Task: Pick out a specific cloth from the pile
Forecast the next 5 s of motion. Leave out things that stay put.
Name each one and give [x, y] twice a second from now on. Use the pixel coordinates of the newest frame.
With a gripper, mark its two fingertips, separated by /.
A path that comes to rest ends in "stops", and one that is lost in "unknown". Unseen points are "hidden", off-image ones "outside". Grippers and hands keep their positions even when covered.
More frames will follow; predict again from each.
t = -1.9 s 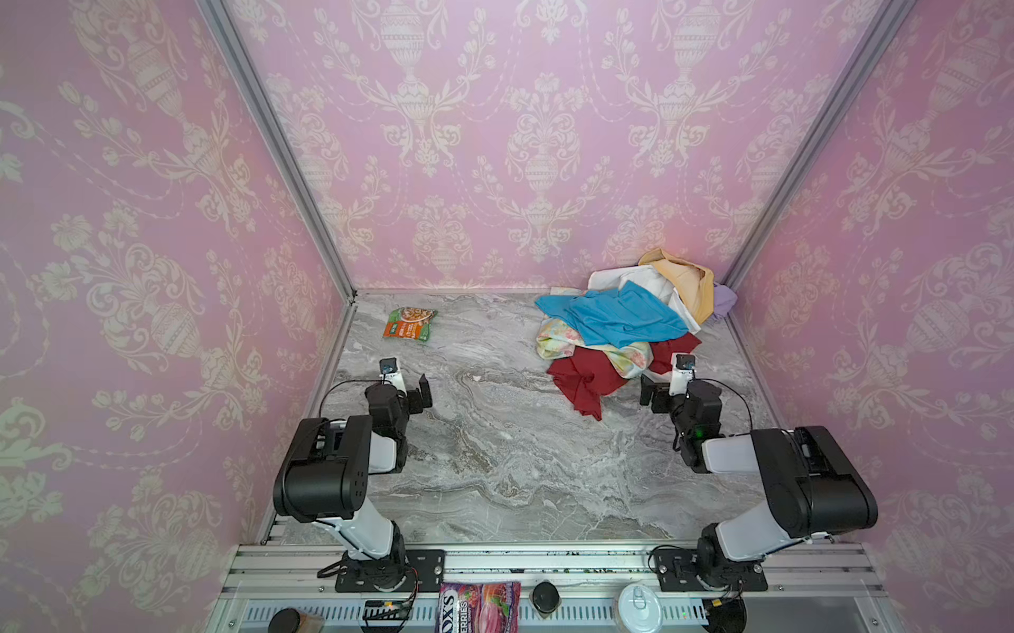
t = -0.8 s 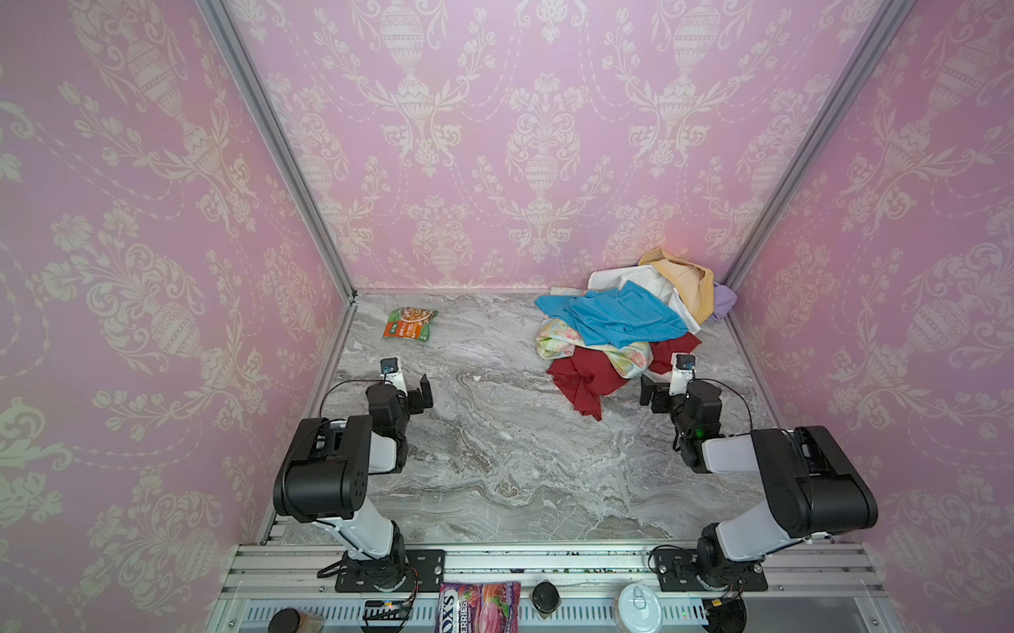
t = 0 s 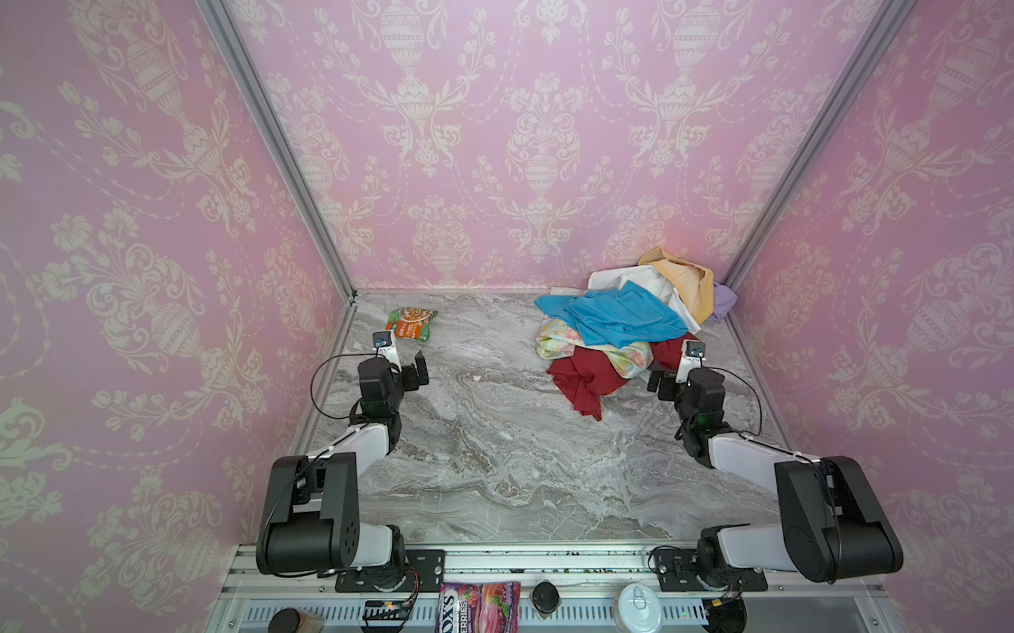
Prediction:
robot's left gripper: [382, 357]/[421, 354] [399, 314]/[437, 310] [449, 319]/[485, 321] [506, 326]/[541, 342] [524, 331]/[557, 349] [534, 327]/[566, 346] [539, 320]/[572, 339] [541, 309]/[573, 325] [535, 303]/[567, 318] stops
robot's right gripper: [655, 363]/[696, 367] [679, 328]/[722, 340] [674, 338]/[708, 352] [693, 316]/[714, 338] [703, 306]/[716, 328] [703, 301]/[715, 321] [695, 310]/[711, 329] [686, 308]/[700, 324] [689, 305]/[690, 305] [704, 264]/[705, 264] [699, 260]/[700, 260]

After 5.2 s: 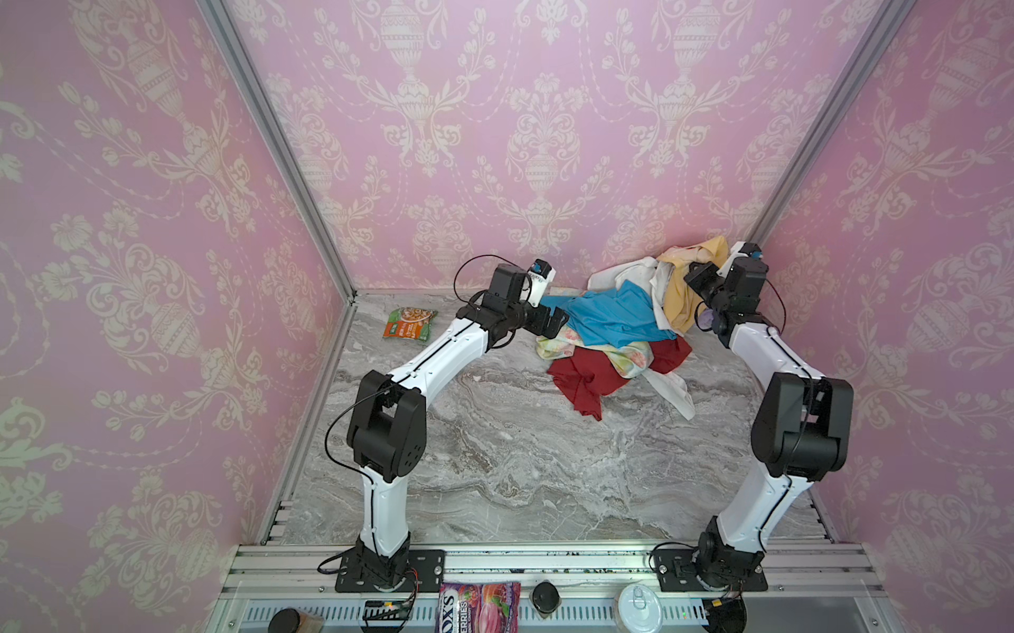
yellow cloth: [691, 280] [685, 284] [659, 281] [627, 287] [608, 300] [603, 304] [604, 301] [602, 302] [580, 311] [502, 339] [423, 389]
robot's left gripper: [536, 303]/[567, 317] [535, 301]/[566, 315] [535, 302]/[566, 316] [531, 288]/[564, 303] [534, 300]/[566, 317] [561, 306]/[590, 329] [571, 299]/[599, 321] [597, 308]/[598, 309] [582, 301]/[584, 302] [493, 301]/[495, 301] [411, 343]/[413, 343]
robot's right gripper: [694, 263]/[694, 264] [694, 246]/[695, 247] [674, 232]/[675, 232] [641, 236]/[641, 236] [613, 258]/[614, 258] [602, 259]/[602, 259] [599, 258]/[600, 258] [598, 259]/[598, 260] [583, 271]/[594, 275] [576, 306]/[602, 305] [579, 337]/[605, 328]

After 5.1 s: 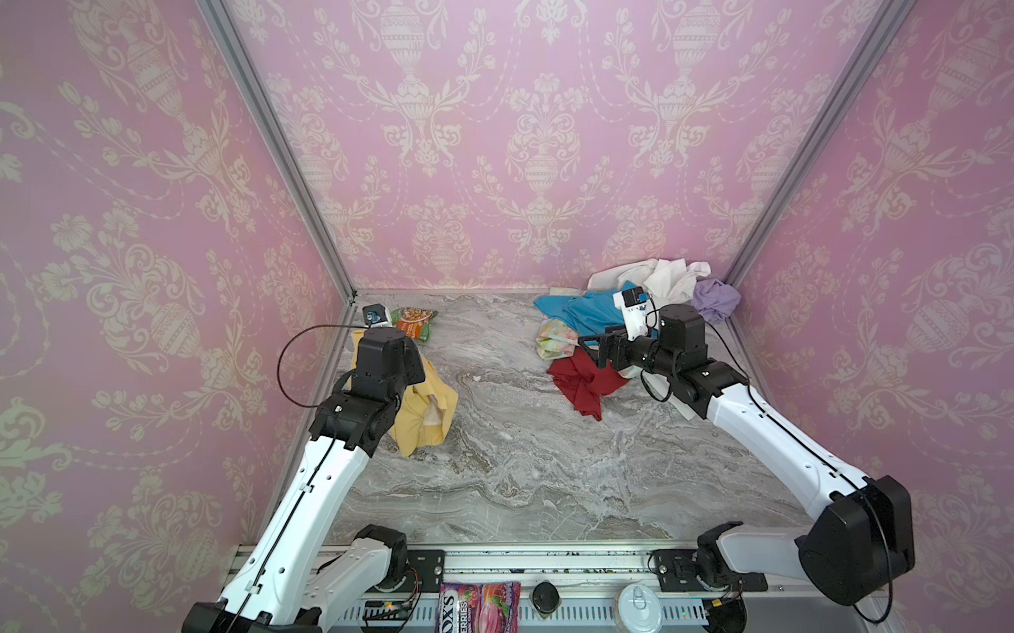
yellow cloth: [407, 399] [372, 418] [378, 431] [382, 433] [385, 430] [385, 432] [385, 432] [385, 432] [383, 431] [382, 428] [383, 422]
robot's left gripper: [398, 351]/[401, 350] [381, 383]/[384, 383] [400, 416]/[401, 415] [411, 434]/[412, 432] [412, 433]/[422, 423] [388, 431]/[421, 403] [378, 407]/[416, 381] [373, 346]/[418, 334] [364, 399]/[406, 387] [372, 402]/[412, 392] [375, 390]/[415, 380]
robot's right gripper: [580, 339]/[605, 331] [579, 344]/[604, 336] [582, 364]/[608, 357] [588, 371]/[615, 366] [591, 369]/[618, 365] [594, 364]/[621, 360] [596, 353]/[623, 350] [632, 343]/[664, 343] [669, 393]/[709, 396] [658, 398]/[696, 401] [646, 378]/[684, 380]

